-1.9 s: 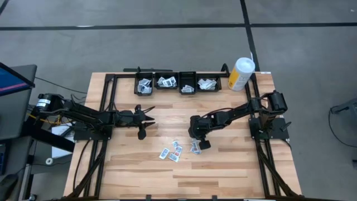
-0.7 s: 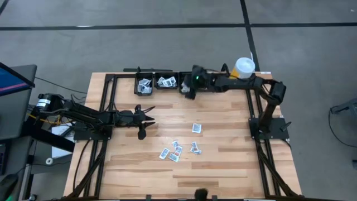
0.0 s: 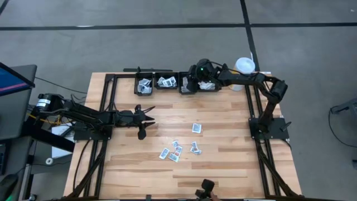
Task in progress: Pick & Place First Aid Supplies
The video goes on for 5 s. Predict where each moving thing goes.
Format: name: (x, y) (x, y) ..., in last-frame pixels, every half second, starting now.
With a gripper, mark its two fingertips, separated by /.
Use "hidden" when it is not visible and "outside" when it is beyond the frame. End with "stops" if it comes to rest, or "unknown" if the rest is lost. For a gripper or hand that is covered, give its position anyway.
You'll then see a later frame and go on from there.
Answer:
robot's right gripper: (187, 75)/(188, 74) (184, 78)/(184, 76) (183, 118)/(182, 116) (193, 146)/(192, 144) (196, 148)/(195, 146) (196, 148)/(194, 146) (195, 148)/(194, 147) (195, 148)/(193, 147) (193, 149)/(191, 148) (192, 146)/(192, 146) (190, 143)/(190, 143)

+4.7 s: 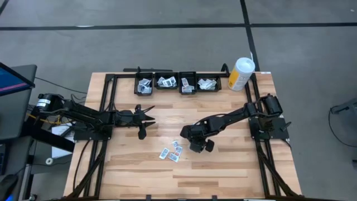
small white wipe packet: (192, 148) hidden hidden hidden (189, 85) (188, 86) (188, 87) (188, 87) (187, 88) hidden (187, 88)
robot's right gripper: (191, 144)/(191, 144) (190, 142)/(190, 142) (185, 124)/(185, 124) (183, 97)/(183, 97) (185, 80)/(185, 80) (185, 80)/(185, 80) (186, 79)/(186, 79) (186, 80)/(185, 78) (183, 87)/(182, 85) (183, 120)/(181, 118) (198, 144)/(196, 142)

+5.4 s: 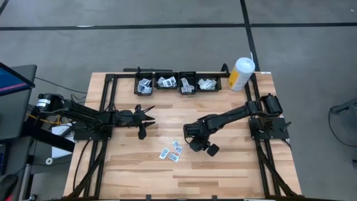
small white wipe packet: hidden hidden (193, 145) (192, 144) (192, 144) (192, 144) (191, 144) (182, 141) (177, 143) (172, 128) hidden
robot's right gripper: (199, 150)/(198, 149) (198, 151)/(196, 150) (198, 151)/(197, 149) (198, 151)/(196, 149) (196, 150)/(194, 149) (196, 151)/(195, 149) (194, 148)/(194, 148) (185, 145)/(185, 145) (180, 147)/(180, 147) (176, 136)/(176, 136) (179, 94)/(179, 94)

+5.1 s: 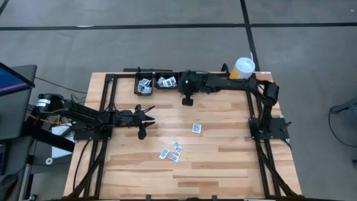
robot's left gripper: (155, 119)/(155, 122) (155, 119)/(155, 122) (155, 119)/(155, 122) (155, 119)/(155, 122) (155, 126)/(155, 129) (158, 134)/(157, 137) (166, 144)/(165, 147) (165, 148)/(164, 151) (165, 154)/(162, 159) stops
robot's right gripper: (181, 90)/(181, 90) (186, 84)/(187, 82) (184, 87)/(184, 85) (176, 114)/(175, 112) (179, 134)/(177, 131) (188, 138)/(187, 135) (188, 140)/(187, 138) (188, 141)/(187, 138) (189, 144)/(187, 142) stops

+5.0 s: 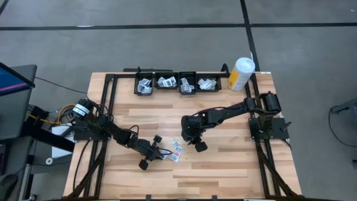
small white wipe packet: (166, 154) (167, 149) (168, 148) (169, 147) (170, 142) (171, 141) (172, 140) (173, 139) (171, 129) hidden hidden
robot's left gripper: (163, 156)/(162, 157) (164, 155)/(164, 155) (166, 152)/(166, 152) (166, 152)/(166, 152) (168, 146)/(168, 146) (168, 145)/(168, 145) (169, 142)/(169, 143) (170, 138)/(170, 140) (166, 121)/(167, 127) (158, 115)/(159, 120) (159, 118)/(160, 123)
robot's right gripper: (188, 144)/(187, 142) (186, 144)/(185, 142) (185, 144)/(184, 142) (180, 140)/(178, 137) (175, 137)/(173, 133) (174, 141)/(170, 133) (172, 138)/(171, 135) (172, 136)/(172, 136) (171, 129)/(171, 129) (178, 89)/(178, 89) (185, 83)/(186, 81)

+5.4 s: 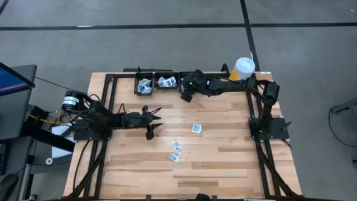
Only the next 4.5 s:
robot's left gripper: (161, 119)/(162, 124) (163, 118)/(164, 123) (166, 132)/(166, 137) (172, 146)/(172, 151) (175, 147)/(175, 153) (176, 147)/(176, 153) (176, 147)/(176, 153) (175, 147)/(176, 152) (176, 147)/(176, 152) (174, 152)/(173, 158)
robot's right gripper: (184, 86)/(187, 82) (175, 110)/(175, 106) (174, 138)/(173, 134) (181, 149)/(180, 145) (182, 150)/(182, 146) (180, 151)/(180, 149) (181, 150)/(181, 150) (180, 155)/(180, 154) (178, 153)/(177, 149) (176, 151)/(175, 147)

